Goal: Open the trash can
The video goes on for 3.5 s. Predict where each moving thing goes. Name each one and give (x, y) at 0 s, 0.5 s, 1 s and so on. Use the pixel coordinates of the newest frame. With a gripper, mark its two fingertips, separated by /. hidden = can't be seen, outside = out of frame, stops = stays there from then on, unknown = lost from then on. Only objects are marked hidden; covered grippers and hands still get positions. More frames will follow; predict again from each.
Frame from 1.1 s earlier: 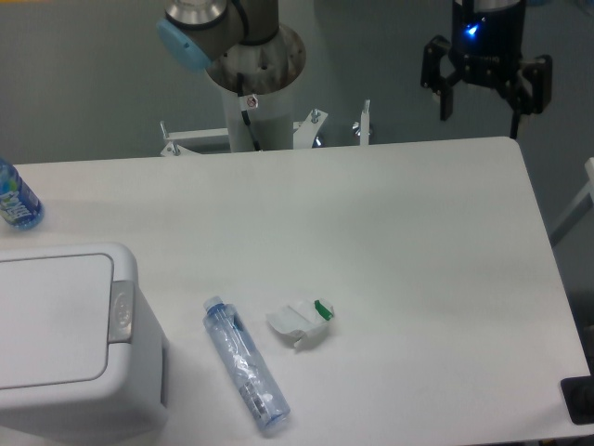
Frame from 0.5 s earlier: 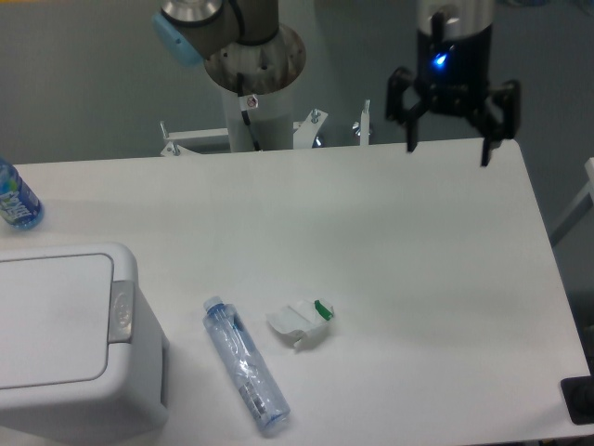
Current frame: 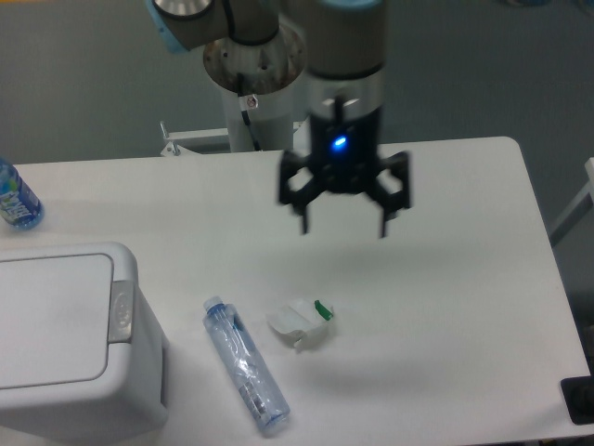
gripper: (392, 229)/(320, 228) (270, 281)/(194, 277) (198, 324)/(119, 315) (200, 329)/(123, 320) (201, 332)/(125, 324) (202, 334)/(126, 326) (203, 338)/(127, 330) (204, 340)/(125, 332)

